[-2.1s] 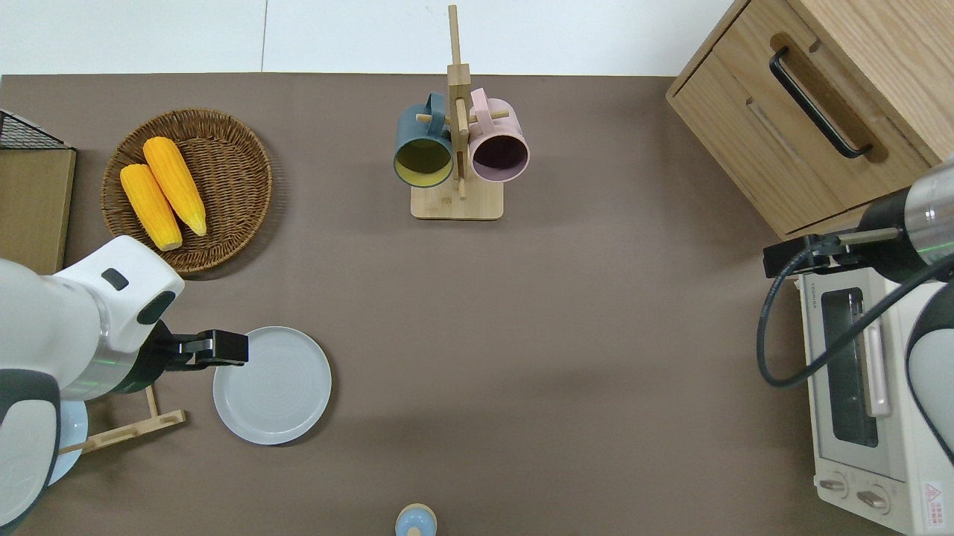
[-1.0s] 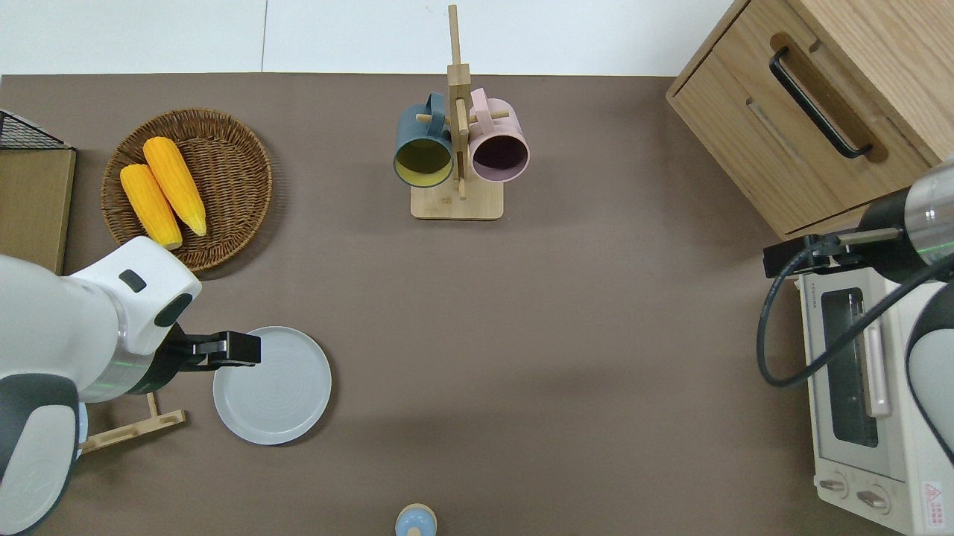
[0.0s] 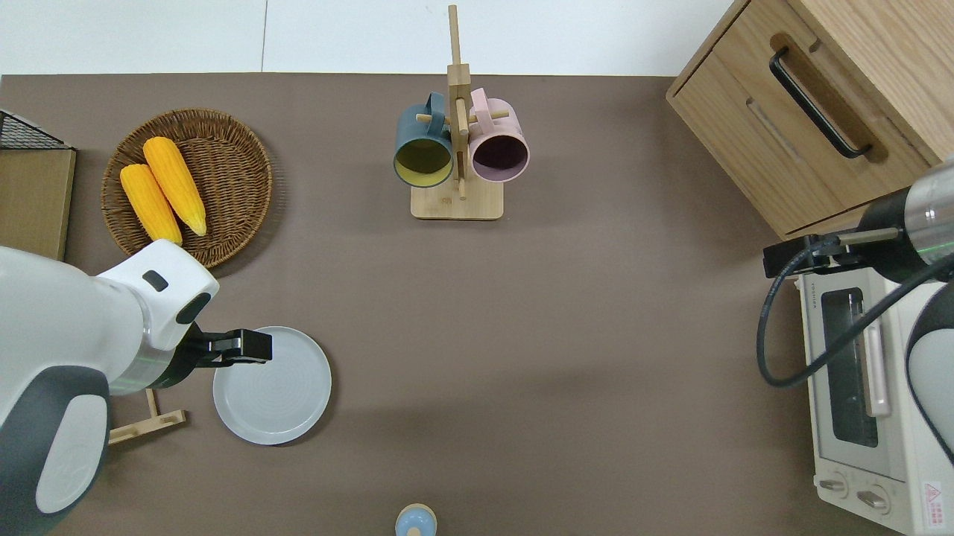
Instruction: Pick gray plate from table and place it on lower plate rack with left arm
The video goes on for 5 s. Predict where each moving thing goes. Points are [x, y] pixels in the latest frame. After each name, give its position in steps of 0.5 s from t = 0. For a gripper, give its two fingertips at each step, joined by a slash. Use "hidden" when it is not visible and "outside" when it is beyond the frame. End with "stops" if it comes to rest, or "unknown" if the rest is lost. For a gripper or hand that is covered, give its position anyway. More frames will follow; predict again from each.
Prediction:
robot's left gripper: [265, 357]/[193, 366] [260, 363]/[189, 372] [262, 368]/[193, 377] [263, 386]/[196, 392] [250, 397]/[185, 402] [254, 404]/[192, 409] [255, 407]/[195, 411] [256, 411]/[197, 414] [260, 412]/[202, 415] stops

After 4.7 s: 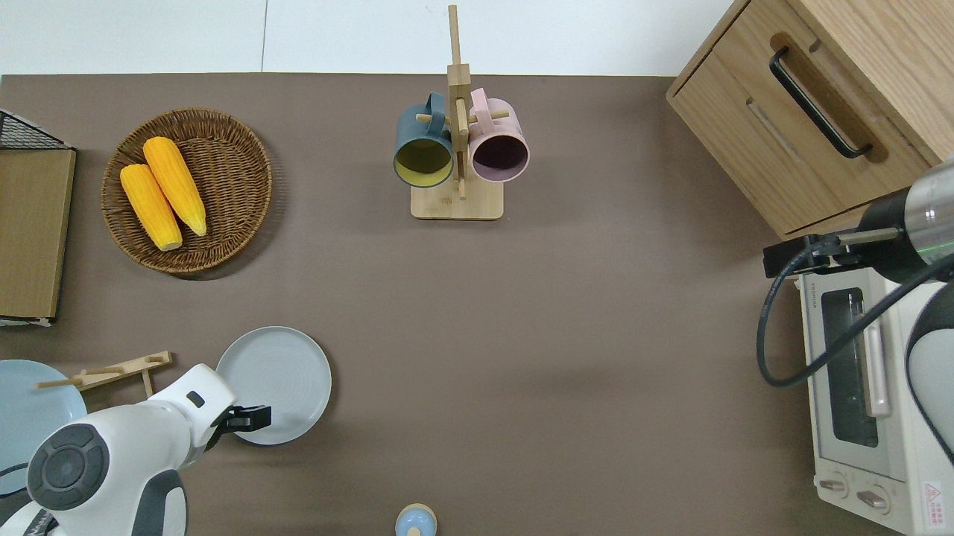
gray plate: [273, 386] [273, 386] [273, 386] [274, 386] [280, 401] [281, 411] [273, 417] [266, 425] [262, 434] [238, 458] [213, 463]
robot's left gripper: [258, 411]/[203, 414] [262, 409]/[208, 412] [262, 409]/[210, 412] [245, 407]/[227, 408] [238, 407]/[233, 407] [238, 410]/[233, 410] [222, 422]/[217, 422] [211, 431]/[206, 431] [202, 444]/[196, 444] [168, 462]/[162, 462] [147, 471]/[140, 471]

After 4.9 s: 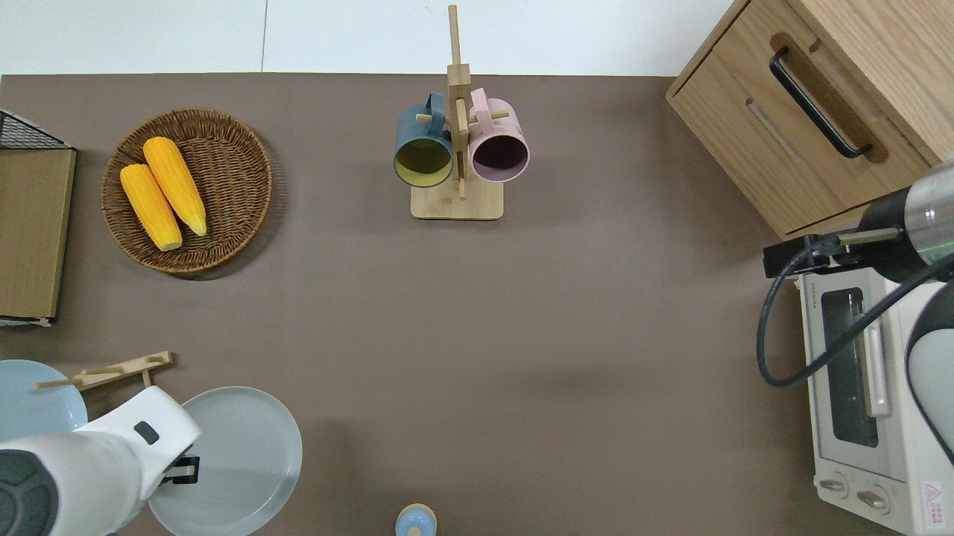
gray plate: [225, 462] [182, 467] [110, 473] [49, 478] [37, 472] [61, 455] [74, 444] [79, 440] [87, 434] [94, 428] hidden
robot's left gripper: [156, 467]/[148, 467] [107, 478]/[98, 478] outside outside outside outside outside outside [9, 440]/[3, 441] [21, 433]/[15, 434] [41, 431]/[36, 433]

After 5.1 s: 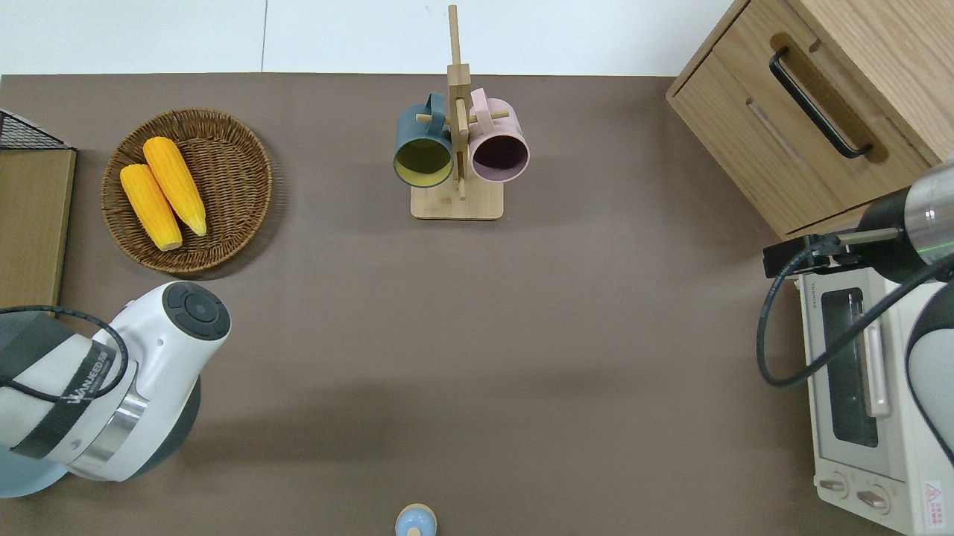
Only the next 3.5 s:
robot's left gripper: [44, 431]/[39, 432] [66, 424]/[17, 437] [86, 413]/[5, 434] [127, 388]/[44, 415] [172, 363]/[84, 388] [187, 356]/[103, 370] [241, 328]/[160, 332] [263, 328]/[182, 324]

